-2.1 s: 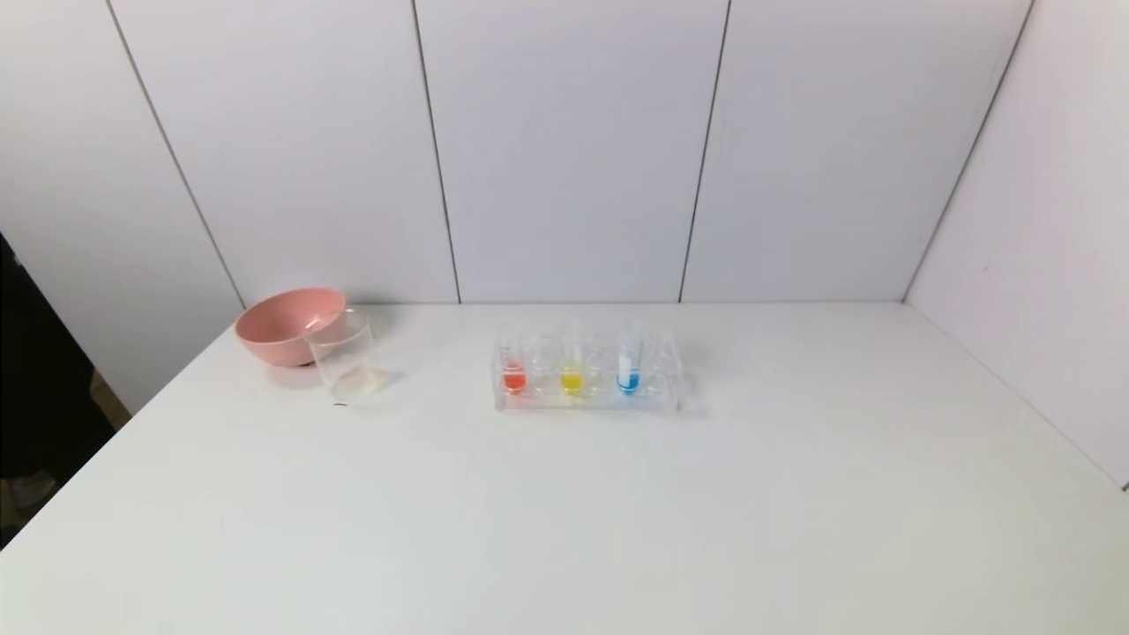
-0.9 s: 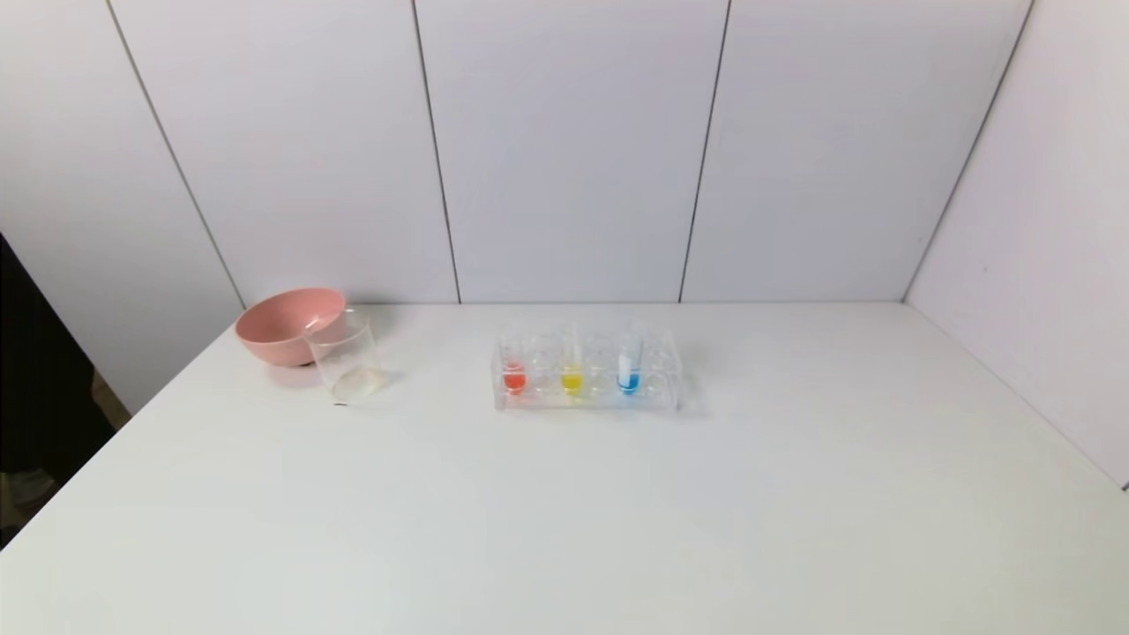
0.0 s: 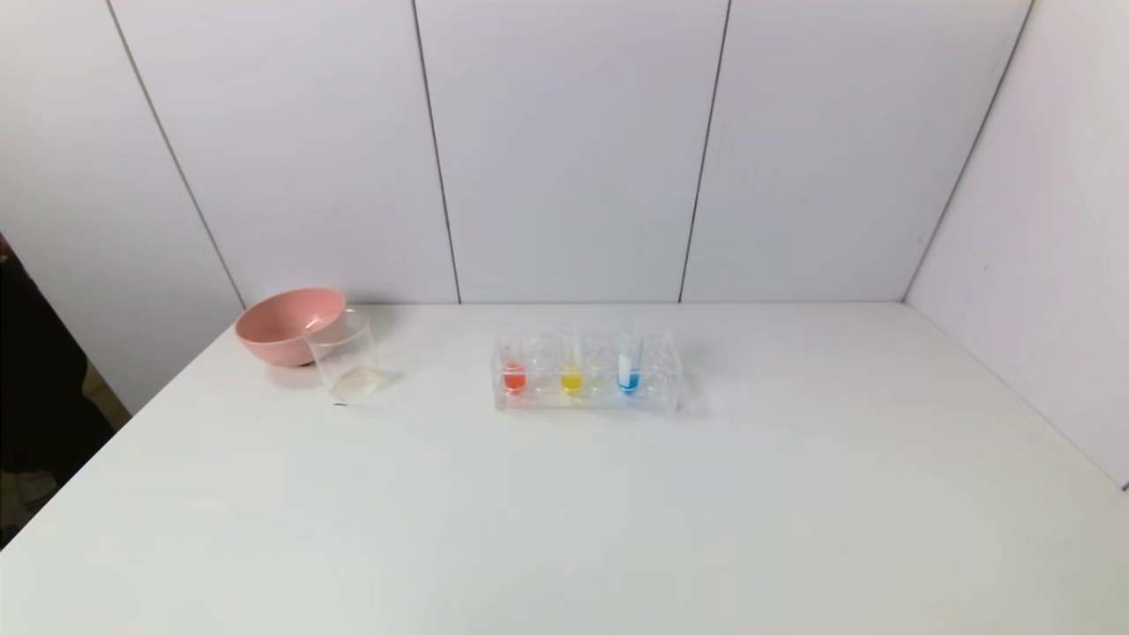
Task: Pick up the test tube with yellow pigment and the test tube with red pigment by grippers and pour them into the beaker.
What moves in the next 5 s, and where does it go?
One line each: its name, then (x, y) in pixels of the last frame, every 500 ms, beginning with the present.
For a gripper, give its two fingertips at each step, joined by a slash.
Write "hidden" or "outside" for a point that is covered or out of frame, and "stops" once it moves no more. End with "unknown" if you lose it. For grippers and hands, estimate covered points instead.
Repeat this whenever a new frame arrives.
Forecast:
robot's left gripper: outside outside (92, 298)/(193, 307) (276, 291)/(360, 305) (369, 307)/(444, 323) (406, 319)/(475, 334) (436, 326)/(503, 341) (463, 326)/(529, 340) (470, 325)/(537, 336) (479, 334)/(545, 346) (481, 331)/(548, 343)

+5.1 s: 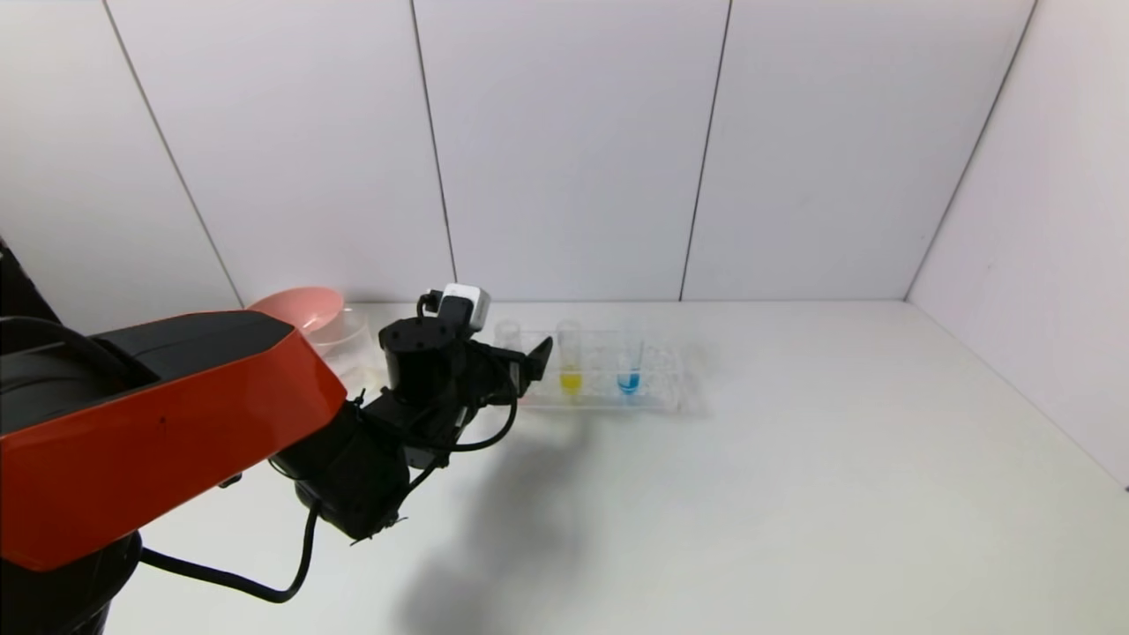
test tube with red pigment: (512, 358) (512, 358) (511, 358) (510, 355) (507, 348) (501, 330) (486, 297) (444, 250) (374, 214) (297, 202) (232, 212)
robot's left gripper: (480, 331)/(547, 342) (479, 333)/(546, 344) (499, 337)/(526, 341) (505, 337)/(520, 340) (502, 331)/(518, 334) (497, 312)/(514, 314) (485, 275)/(503, 278) (440, 209)/(462, 213) (361, 169)/(385, 171) (280, 179)/(304, 180) (221, 187)/(245, 187)

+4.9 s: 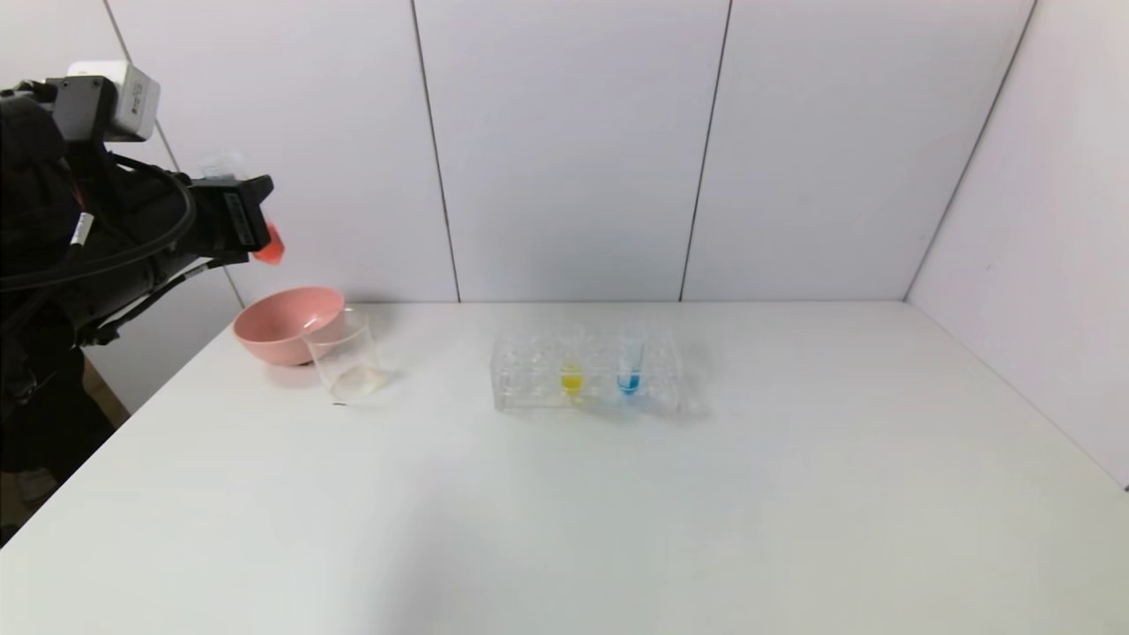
test tube with red pigment: (247, 208) (199, 225) (182, 247) (194, 265) (207, 281) (211, 293) (213, 302) (213, 311) (200, 321) (190, 329) (203, 325)
robot's left gripper: (234, 183)/(259, 183) (185, 204)/(209, 203) (174, 228)/(197, 227) (190, 250)/(211, 249) (206, 271)/(226, 270) (203, 269)/(224, 269) (214, 263)/(232, 266) (220, 285)/(236, 291) (206, 306)/(220, 316) (202, 310)/(215, 320) (217, 303)/(230, 314)

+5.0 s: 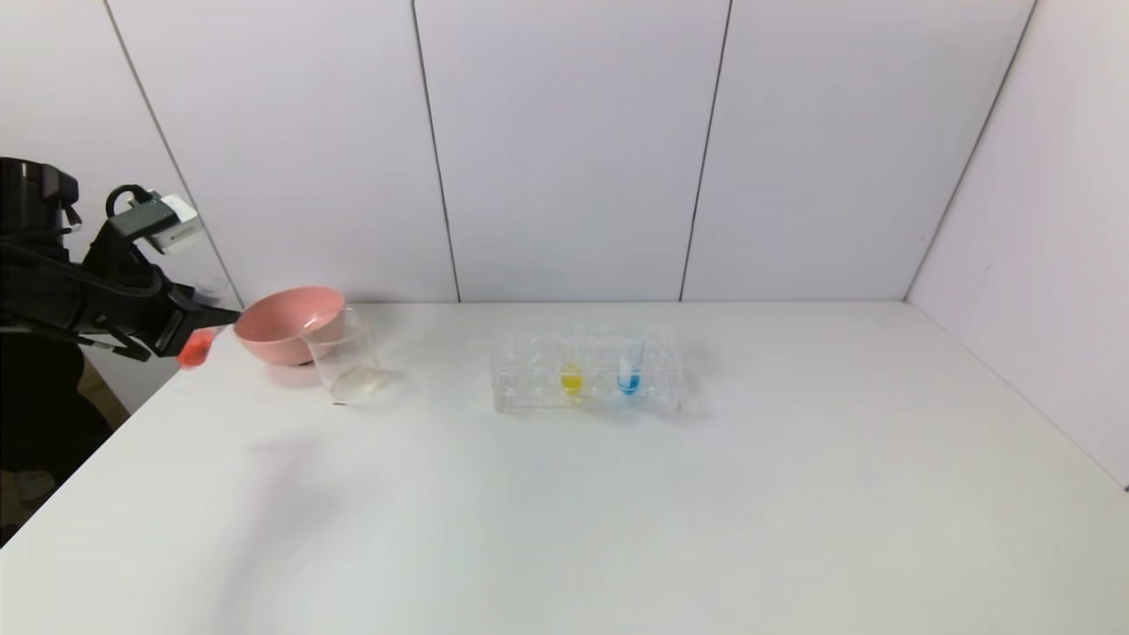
test tube with red pigment: (203, 325) (216, 323) (227, 320) (235, 317) (243, 314) (246, 317) (238, 322) (237, 322) (241, 322) (247, 320) (253, 319)
robot's left gripper: (217, 303)/(230, 314) (233, 303)/(244, 314) (245, 303)/(255, 315) (255, 301)/(263, 314) (265, 300)/(270, 313) (268, 307)/(272, 321) (260, 310)/(262, 325) (262, 311)/(263, 327) (268, 311)/(269, 327) (276, 310)/(276, 326) (281, 309)/(281, 325)

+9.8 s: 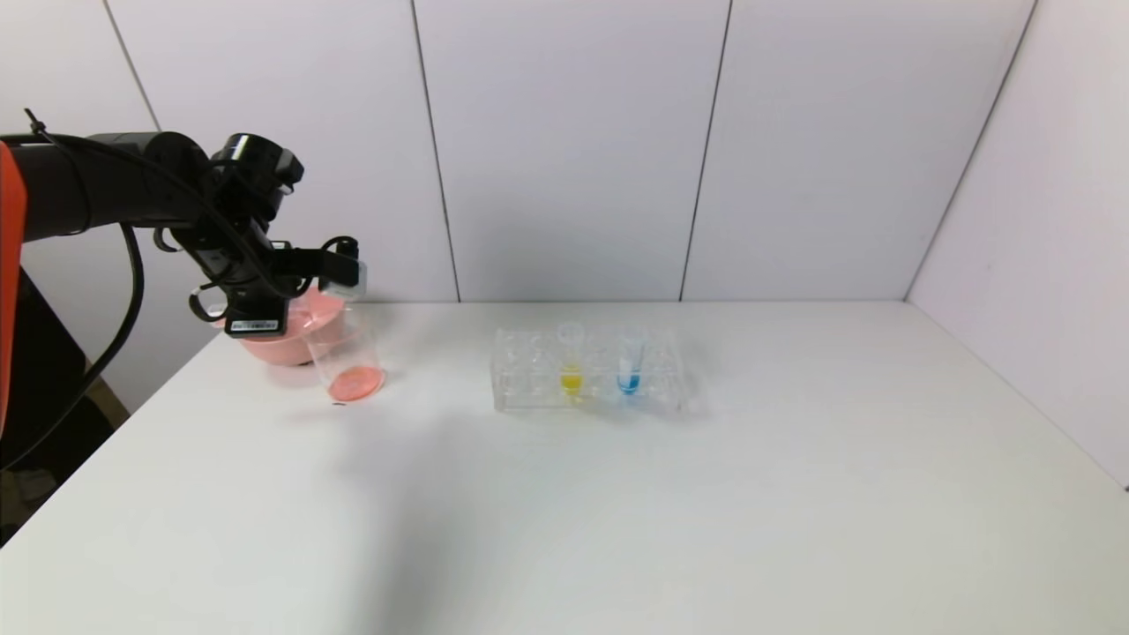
test tube with red pigment: (259, 316) (261, 312) (263, 312) (260, 311) (259, 310) (262, 310) (263, 310) (263, 310) (264, 306) (271, 299) (278, 292)
robot's left gripper: (283, 306)/(282, 322) (288, 301)/(287, 318) (287, 301)/(286, 317) (286, 302)/(285, 319) (282, 303)/(281, 319) (280, 302)/(278, 318) (281, 302)/(278, 319) (281, 302)/(279, 319) (281, 299)/(278, 316) (288, 293)/(291, 310) (293, 277)/(303, 292)

